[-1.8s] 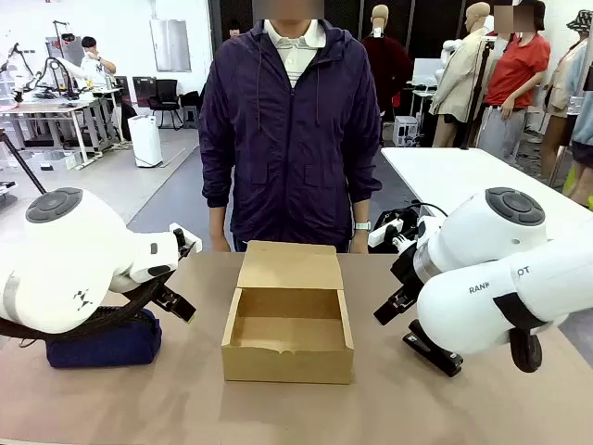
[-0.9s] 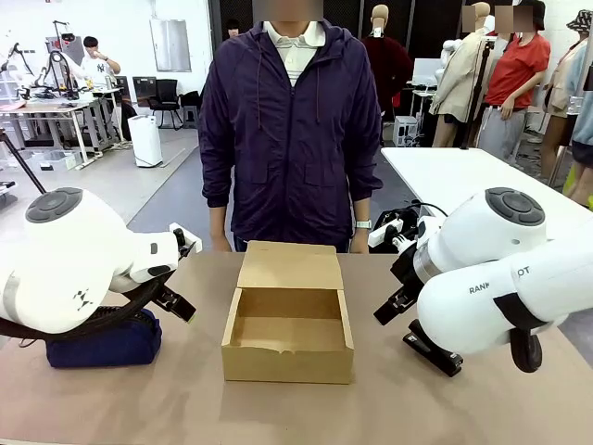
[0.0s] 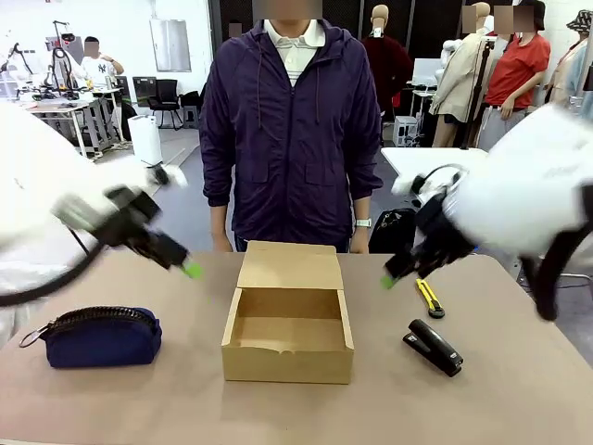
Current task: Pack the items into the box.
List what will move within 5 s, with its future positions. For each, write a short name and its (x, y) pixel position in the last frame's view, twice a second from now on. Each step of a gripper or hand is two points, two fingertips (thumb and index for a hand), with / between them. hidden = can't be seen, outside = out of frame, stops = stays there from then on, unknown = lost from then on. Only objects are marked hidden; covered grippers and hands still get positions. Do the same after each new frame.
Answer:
hand on the left: (232, 255)/(225, 265) (235, 253)/(229, 263) (246, 254)/(240, 264) (241, 254)/(235, 265) (230, 255)/(224, 266) (229, 256)/(223, 266) (235, 255)/(229, 265) (244, 253)/(238, 263) (248, 253)/(242, 263) (249, 253)/(243, 263) (251, 253)/(246, 263)
hand on the right: (351, 255)/(357, 264) (353, 250)/(360, 258) (383, 246)/(401, 264) (391, 246)/(414, 267) (389, 249)/(412, 269) (390, 249)/(413, 268) (385, 246)/(404, 261) (369, 250)/(380, 261) (359, 256)/(365, 265) stops
robot's left gripper: (198, 277)/(174, 267) (19, 173)/(19, 207) outside outside stops
robot's right gripper: (419, 278)/(386, 287) (534, 217)/(520, 185) outside outside outside outside (499, 253)/(459, 249) (509, 252)/(470, 253) (472, 276)/(434, 280) (462, 293)/(425, 296) (456, 297)/(421, 300)

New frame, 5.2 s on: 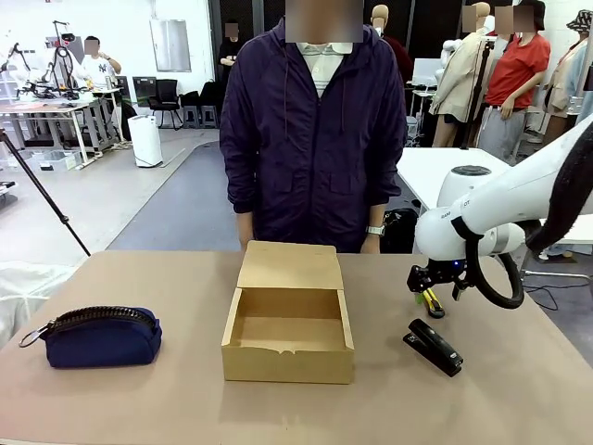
yellow utility knife: (430, 299) (430, 299) (430, 299) (428, 299) (437, 290) (458, 268) (469, 261) (436, 251) (335, 250) (297, 284) (292, 318)
robot's right gripper: (454, 297)/(420, 299) (451, 298)/(417, 300) (444, 300)/(420, 301) (435, 301)/(425, 301) (435, 301)/(425, 301) (460, 271)/(449, 272) (481, 262)/(470, 263) (462, 259)/(453, 261) (349, 249)/(344, 256) (299, 284)/(297, 291) (307, 304)/(306, 311)

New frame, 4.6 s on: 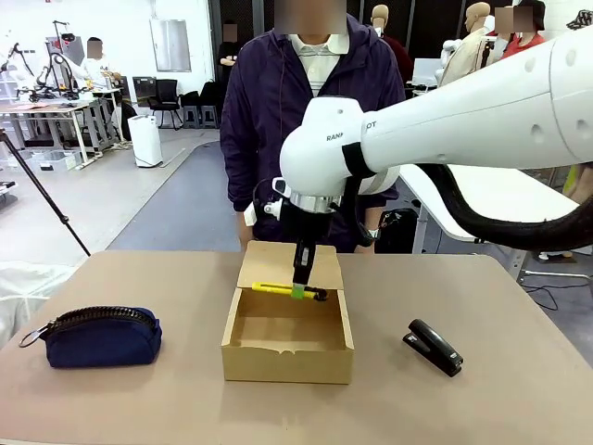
yellow utility knife: (289, 291) (293, 325) (296, 351) stops
hand on the left: (253, 252)/(248, 262) (253, 252)/(249, 262) (250, 251)/(245, 259) (230, 243)/(223, 245) (211, 236)/(202, 230) (189, 239)/(174, 237) (163, 257)/(136, 275) (151, 265)/(124, 289) (147, 266)/(120, 289) (149, 261)/(122, 282) (186, 252)/(166, 265)
hand on the right: (357, 257)/(363, 266) (357, 257)/(363, 266) (358, 257)/(364, 266) (362, 257)/(368, 266) (366, 258)/(372, 267) (363, 257)/(369, 266) (349, 255)/(355, 265) (343, 256)/(349, 265) stops
robot's left gripper: outside outside outside outside outside outside outside outside outside outside (119, 233)/(85, 249)
robot's right gripper: (300, 292)/(298, 299) (307, 304)/(306, 311) (308, 297)/(305, 312) (314, 283)/(307, 301) (446, 258)/(434, 260) (556, 265)/(567, 239) (552, 263)/(564, 228) (561, 262)/(574, 227) stops

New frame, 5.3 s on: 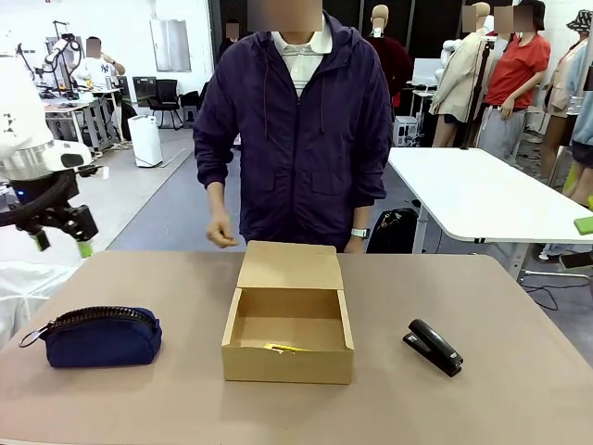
navy zippered pencil case: (101, 337) (101, 337) (101, 337) (101, 337) (101, 337) (101, 337) (101, 337) (101, 337) (104, 336) (101, 338) (50, 290)
hand on the left: (235, 243)/(223, 247) (233, 248)/(223, 252) (235, 251)/(227, 258) (240, 251)/(231, 259) stops
hand on the right: (345, 258)/(351, 267) (352, 257)/(359, 266) (358, 256)/(364, 265) stops
robot's left gripper: (89, 254)/(51, 249) (97, 255)/(59, 252) (102, 268)/(86, 253) (72, 290)/(86, 262) (78, 299)/(91, 270) (88, 330)/(104, 297) (91, 348)/(107, 315) (94, 348)/(105, 324) (101, 336)/(104, 329) (100, 337)/(101, 335) (44, 284)/(46, 283)

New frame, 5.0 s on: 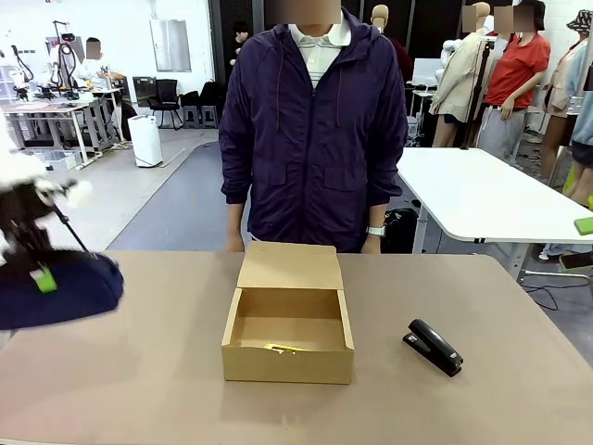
navy zippered pencil case: (50, 290) (41, 273) (95, 264) (182, 290) (270, 316) (289, 333) (290, 343) stops
hand on the right: (361, 256)/(368, 265) (361, 256)/(368, 265) (363, 256)/(370, 265) (362, 256)/(369, 265) (362, 256)/(368, 265) (361, 256)/(367, 265) (361, 256)/(367, 265) (362, 256)/(369, 265) (364, 256)/(371, 265) (370, 257)/(375, 266) (373, 258)/(379, 267)
robot's left gripper: (44, 284)/(46, 283) (37, 272)/(38, 271) (96, 261)/(96, 259) (258, 263)/(257, 261) (288, 309)/(288, 306) (289, 334)/(289, 332) (288, 345)/(289, 333) (286, 341)/(287, 313) (251, 283)/(245, 260) (83, 259)/(74, 267) (15, 250)/(13, 274)

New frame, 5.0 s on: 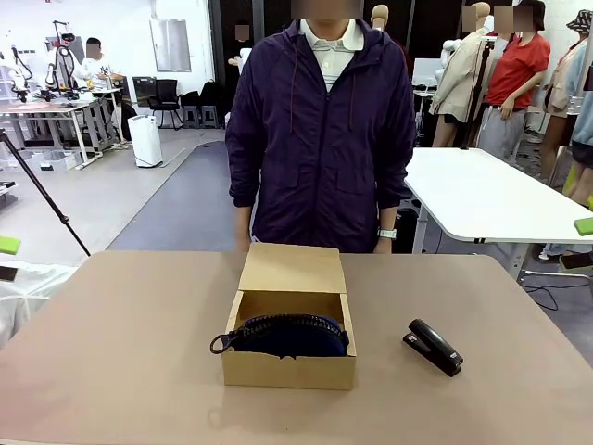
hand on the left: (249, 252)/(242, 261) (263, 200)/(256, 208) (269, 131)/(253, 115) (277, 236)/(261, 241) (280, 268)/(265, 280) (282, 242)/(272, 250) (278, 222)/(272, 226) (248, 249)/(241, 257) stops
hand on the right: (373, 258)/(379, 267) (364, 210)/(372, 220) (342, 129)/(364, 120) (302, 231)/(318, 241) (294, 261)/(308, 278) (288, 236)/(295, 249) (322, 219)/(325, 228) (362, 252)/(367, 261) stops
robot's left gripper: (15, 250)/(13, 274) (38, 254)/(34, 274) (35, 253)/(31, 274) (35, 253)/(31, 274) (37, 253)/(33, 274) (149, 261)/(135, 279) (170, 264)/(157, 283) (198, 254)/(185, 274) (237, 244)/(228, 266) (250, 232)/(247, 253) (249, 236)/(245, 258)
robot's right gripper: (561, 263)/(574, 229) (561, 263)/(574, 229) (561, 263)/(574, 229) (561, 263)/(574, 229) (551, 265)/(559, 231) (439, 287)/(430, 262) (420, 282)/(412, 258) (399, 273)/(391, 247) (367, 280)/(359, 251) (351, 284)/(343, 255) (346, 284)/(337, 256)

